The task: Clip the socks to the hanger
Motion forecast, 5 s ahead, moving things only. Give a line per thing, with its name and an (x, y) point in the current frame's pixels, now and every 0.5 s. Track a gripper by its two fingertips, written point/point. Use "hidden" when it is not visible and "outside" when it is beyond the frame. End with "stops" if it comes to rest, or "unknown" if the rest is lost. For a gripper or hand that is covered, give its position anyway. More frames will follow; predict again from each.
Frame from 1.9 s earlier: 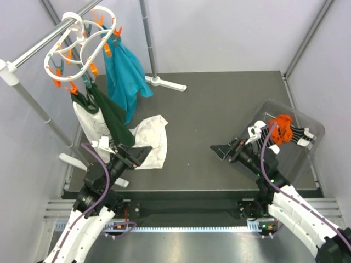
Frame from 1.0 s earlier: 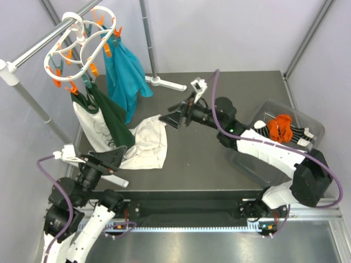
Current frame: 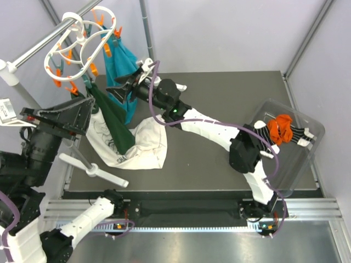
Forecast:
white and green shirt: (121, 134) (121, 134) (121, 134) (121, 134) (121, 134) (121, 134) (122, 133) (123, 132) (125, 131) (147, 116) (160, 102)
teal cloth: (124, 76) (124, 76) (124, 76) (124, 76) (124, 76) (124, 76) (124, 76) (124, 76) (123, 76) (119, 77) (92, 91)
robot's left gripper: (81, 98)/(92, 98) (83, 90)/(89, 87) (79, 86)/(84, 84) (80, 85)/(85, 83) (81, 85)/(86, 83) (82, 86)/(87, 85) (77, 90)/(82, 88) (72, 91)/(76, 89) (69, 91)/(74, 89) (82, 93)/(89, 93) (105, 96)/(111, 95)
robot's right gripper: (106, 89)/(113, 80) (97, 77)/(104, 70) (91, 76)/(99, 68) (90, 78)/(98, 70) (90, 77)/(97, 70) (104, 99)/(120, 85) (95, 137)/(112, 119) (94, 150)/(108, 138) (116, 137)/(116, 137) (163, 89)/(163, 89) (184, 74)/(184, 74)

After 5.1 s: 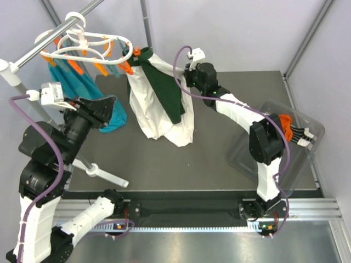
white and green shirt: (161, 100) (157, 105) stops
robot's left gripper: (107, 97)/(114, 96) (113, 99)/(118, 97) (92, 92)/(96, 90) (89, 98)/(97, 95) (92, 98)/(100, 96) (106, 94)/(114, 93) (108, 90)/(113, 89) (111, 86)/(116, 85) (114, 83)/(119, 82) (119, 74)/(124, 70) (117, 75)/(124, 69)
robot's right gripper: (184, 74)/(184, 73) (175, 81)/(185, 77) (168, 83)/(183, 73) (133, 98)/(142, 84) (123, 83)/(129, 74) (121, 80)/(125, 73) (119, 75)/(123, 70) (118, 78)/(123, 71) (121, 76)/(121, 76) (126, 76)/(127, 75) (126, 80)/(127, 79)

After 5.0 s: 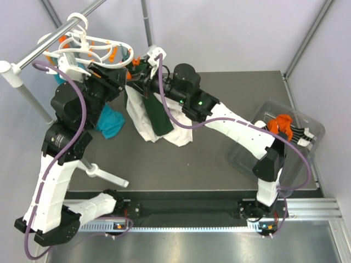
black and white striped sock: (265, 140) (265, 140) (265, 140) (265, 140) (265, 140) (265, 140) (265, 140) (265, 140) (263, 140) (255, 141) (252, 149)
robot's left gripper: (117, 75)/(124, 69) (117, 76)/(126, 68) (121, 74)/(127, 69) (120, 72)/(121, 71) (120, 73)/(122, 71) (123, 74)/(124, 72) (123, 74)/(125, 72) (124, 74)/(126, 73) (125, 74)/(127, 73) (122, 79)/(124, 78) (124, 79)/(125, 77)
robot's right gripper: (126, 80)/(127, 79) (127, 79)/(127, 79) (127, 80)/(127, 79) (143, 94)/(160, 79) (232, 109)/(253, 111) (269, 127)/(283, 140) (274, 136)/(281, 144) (271, 142)/(278, 151) (271, 146)/(276, 152) (262, 149)/(262, 149) (257, 156)/(258, 159)

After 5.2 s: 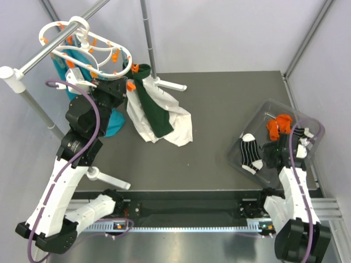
black and white striped sock: (251, 154) (251, 154) (250, 153) (250, 153) (259, 155) (253, 160) stops
robot's left gripper: (123, 80)/(124, 78) (123, 80)/(124, 79) (121, 82)/(122, 80) (121, 82)/(122, 80) (122, 82)/(123, 80) (121, 83)/(122, 81) (122, 85)/(124, 83) (125, 87)/(126, 85) stops
robot's right gripper: (260, 149)/(263, 160) (260, 144)/(268, 150) (250, 147)/(257, 150) (252, 147)/(252, 147) (270, 148)/(270, 148) (269, 140)/(269, 154) (266, 133)/(280, 139) (269, 137)/(280, 128) (256, 163)/(259, 152) (252, 166)/(254, 156) (250, 165)/(252, 158)

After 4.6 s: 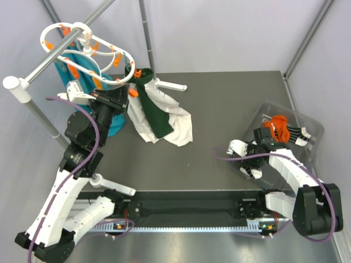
black and white striped sock: (253, 160) (252, 157) (253, 155) (253, 155) (252, 156) (250, 153) (260, 152) (269, 136) (248, 124) (212, 111) (160, 103)
robot's right gripper: (251, 167)/(253, 157) (251, 162)/(251, 161) (256, 155)/(256, 155) (256, 149)/(273, 139) (247, 161)/(259, 150) (244, 156)/(248, 152) (257, 152)/(257, 152) (276, 132)/(276, 132) (279, 121)/(279, 121) (213, 106)/(213, 106) (162, 92)/(162, 92)

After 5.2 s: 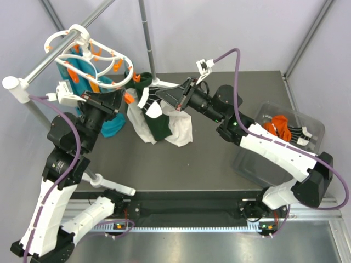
black and white striped sock: (151, 102) (140, 108) (138, 107) (134, 105) (137, 99) (144, 79) (147, 73) (146, 74) (145, 79) (143, 85) (134, 91)
white clip hanger with orange pegs: (89, 59) (89, 60) (88, 60) (84, 60) stops
teal cloth: (92, 92) (92, 93) (91, 93) (89, 94) (84, 97) (83, 101) stops
robot's left gripper: (122, 91)/(123, 89) (122, 91)/(123, 90) (122, 91)/(123, 89) (120, 95)/(124, 91) (116, 102)/(124, 97) (96, 111)/(105, 108) (110, 92)/(121, 87) (114, 82)/(124, 77) (108, 78)/(119, 73) (111, 75)/(118, 71) (108, 76)/(117, 72)
robot's right gripper: (156, 92)/(156, 92) (146, 98)/(146, 98) (142, 96)/(142, 96) (138, 97)/(138, 97) (139, 91)/(139, 91) (143, 70)/(143, 70) (148, 61)/(148, 61) (147, 64)/(147, 64) (147, 66)/(147, 65) (157, 77)/(163, 75) (136, 98)/(144, 90)

